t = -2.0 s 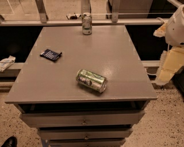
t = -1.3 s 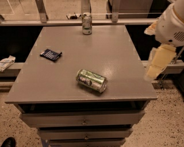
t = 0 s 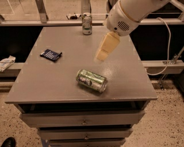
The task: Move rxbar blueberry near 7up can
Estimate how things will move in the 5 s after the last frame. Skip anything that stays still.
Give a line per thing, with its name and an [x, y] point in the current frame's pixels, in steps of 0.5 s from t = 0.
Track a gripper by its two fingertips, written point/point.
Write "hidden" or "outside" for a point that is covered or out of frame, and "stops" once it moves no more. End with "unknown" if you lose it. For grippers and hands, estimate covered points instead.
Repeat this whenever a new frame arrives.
dark blue rxbar blueberry: [51, 55] [51, 55] [51, 55] [51, 55] [51, 55] [51, 55] [51, 55] [50, 55] [49, 56] [48, 53] [48, 43]
robot gripper: [97, 61]/[104, 24] [78, 66]/[90, 32] [59, 70]/[75, 40] [45, 66]/[62, 42] [41, 67]/[57, 46] [39, 68]/[54, 49] [41, 67]/[54, 50] [42, 65]/[52, 52] [43, 63]/[49, 55] [44, 59]/[47, 53] [46, 48]/[49, 42]

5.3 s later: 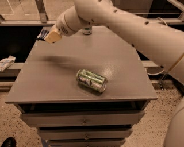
dark blue rxbar blueberry: [47, 36] [56, 34] [66, 32] [80, 34] [91, 31] [95, 31] [96, 31] [100, 36] [101, 38] stops
robot gripper: [47, 41]/[49, 35] [56, 39]/[59, 33] [66, 37]/[68, 31] [80, 38]/[83, 33] [90, 35]/[93, 30] [94, 34]/[96, 29] [95, 34]/[98, 29] [91, 38]/[99, 28] [89, 41]/[101, 26] [92, 38]/[105, 23] [95, 34]/[110, 21]

